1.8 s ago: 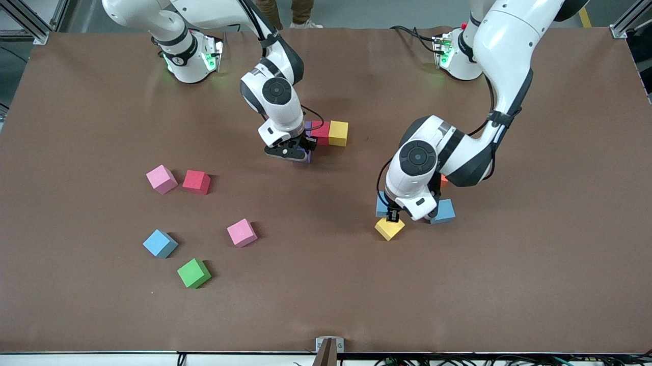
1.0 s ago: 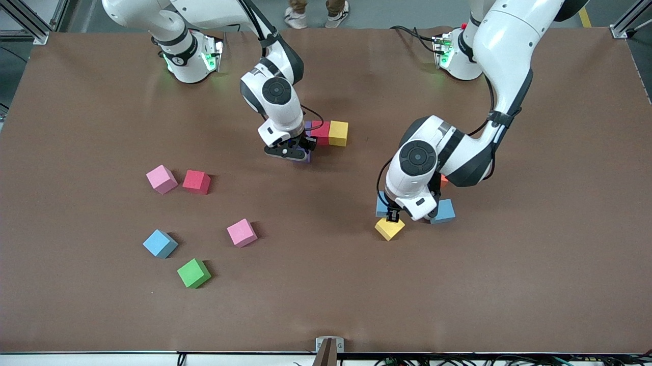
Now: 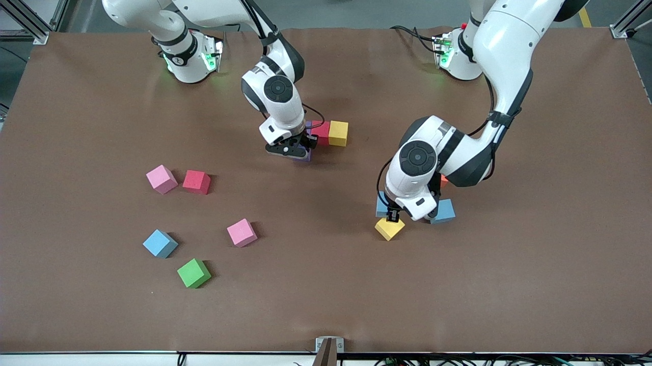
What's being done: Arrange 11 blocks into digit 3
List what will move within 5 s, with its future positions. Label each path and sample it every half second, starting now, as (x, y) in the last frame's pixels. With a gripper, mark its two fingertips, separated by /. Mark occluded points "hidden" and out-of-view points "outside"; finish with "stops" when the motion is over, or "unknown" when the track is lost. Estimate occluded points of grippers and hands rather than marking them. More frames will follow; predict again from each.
robot's right gripper: (294, 147)/(307, 150) (294, 147)/(308, 149) (293, 147)/(308, 149) (287, 145)/(312, 148) (287, 146)/(312, 149) (273, 150)/(299, 156) (221, 170)/(244, 184) (188, 177)/(213, 188) (180, 175)/(204, 182) (173, 176)/(199, 180) (176, 179)/(201, 182)

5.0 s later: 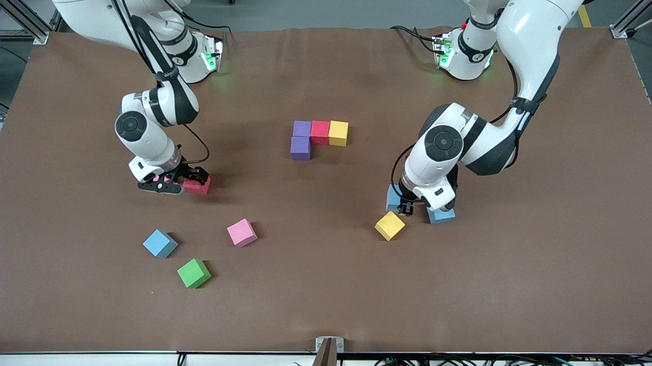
red cube: (197, 182) (197, 183) (199, 182) (236, 175) (282, 173) (292, 174) (295, 172) (295, 170) stops
robot's right gripper: (176, 180)/(202, 183) (182, 182)/(207, 185) (190, 183)/(205, 184) (226, 173)/(242, 173) (273, 170)/(289, 170) (284, 171)/(300, 172) (286, 169)/(302, 170) (287, 169)/(302, 169) stops

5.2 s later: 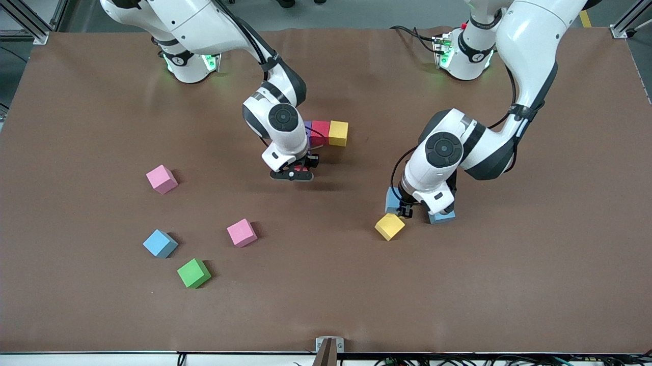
blue cube: (396, 200) (389, 199) (380, 197) (364, 190) (357, 190) (358, 191) (360, 193) stops
robot's left gripper: (400, 211)/(403, 194) (400, 211)/(402, 193) (382, 208)/(385, 190) (366, 199)/(370, 183) (359, 199)/(363, 183) (360, 200)/(364, 184) (363, 202)/(366, 186) stops

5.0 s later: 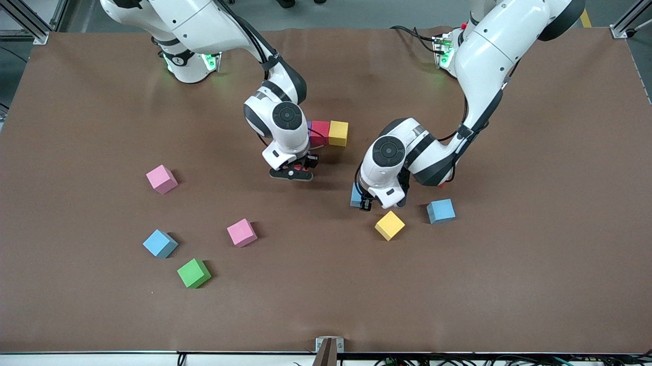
blue cube: (362, 195) (362, 195) (362, 195) (355, 194) (348, 190) (339, 182) (330, 174) (324, 172) (321, 170) stops
robot's left gripper: (363, 205)/(366, 188) (364, 204)/(367, 188) (364, 205)/(367, 188) (359, 203)/(361, 187) (351, 199)/(354, 183) (339, 189)/(342, 173) (333, 182)/(335, 166) (325, 181)/(328, 166) (323, 180)/(325, 165) stops
robot's right gripper: (291, 167)/(305, 168) (290, 167)/(306, 168) (286, 166)/(312, 168) (287, 168)/(313, 169) (277, 167)/(305, 168) (244, 175)/(274, 180) (208, 189)/(237, 198) (165, 198)/(194, 207) (125, 196)/(154, 203) (129, 193)/(156, 200) (125, 187)/(152, 190)

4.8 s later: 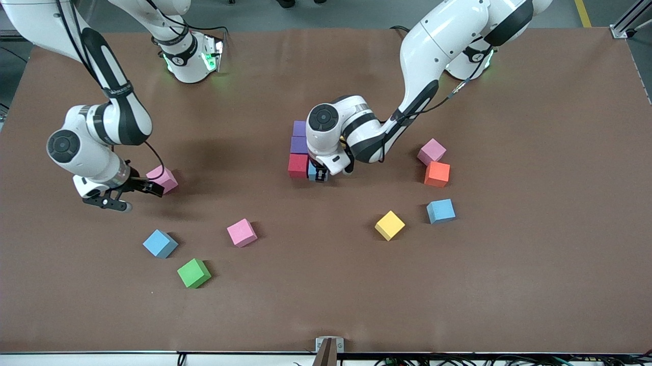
pink cube: (162, 179) (162, 179) (162, 179) (162, 179) (162, 180) (163, 181) (163, 181) (197, 187) (256, 190) (288, 197) (289, 197)
robot's left gripper: (321, 178)/(323, 162) (319, 176)/(321, 161) (319, 176)/(321, 160) (319, 179)/(323, 155) (319, 180)/(322, 156) (319, 179)/(322, 155) (326, 179)/(329, 155) (342, 189)/(349, 164) (369, 209)/(384, 186) (392, 221)/(408, 199) (387, 226)/(403, 204)
robot's right gripper: (134, 189)/(160, 194) (131, 181)/(159, 179) (140, 178)/(166, 167) (149, 184)/(173, 172) (146, 186)/(170, 175) (155, 185)/(174, 176) (152, 183)/(167, 176) (191, 187)/(207, 185) (262, 187)/(278, 190) (284, 194)/(299, 198) (284, 194)/(299, 197)

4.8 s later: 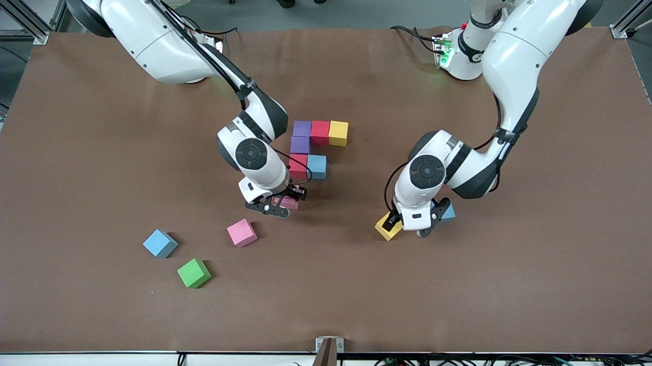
pink cube: (287, 198) (291, 195) (293, 193) (294, 191) (294, 190) (295, 188) stops
yellow cube: (389, 226) (389, 226) (389, 226) (389, 227) (387, 228) (384, 224) (361, 198) (348, 183) (342, 176) (337, 171) (336, 171)
robot's left gripper: (390, 224)/(406, 202) (386, 233)/(401, 211) (384, 235)/(400, 213) (381, 237)/(397, 216) (383, 235)/(393, 222) (382, 231)/(388, 217) (359, 204)/(359, 189) (346, 186)/(345, 172) (341, 181)/(340, 167) (336, 177)/(336, 163) (336, 177)/(336, 163)
robot's right gripper: (282, 195)/(298, 198) (286, 192)/(301, 194) (287, 189)/(302, 191) (289, 187)/(304, 190) stops

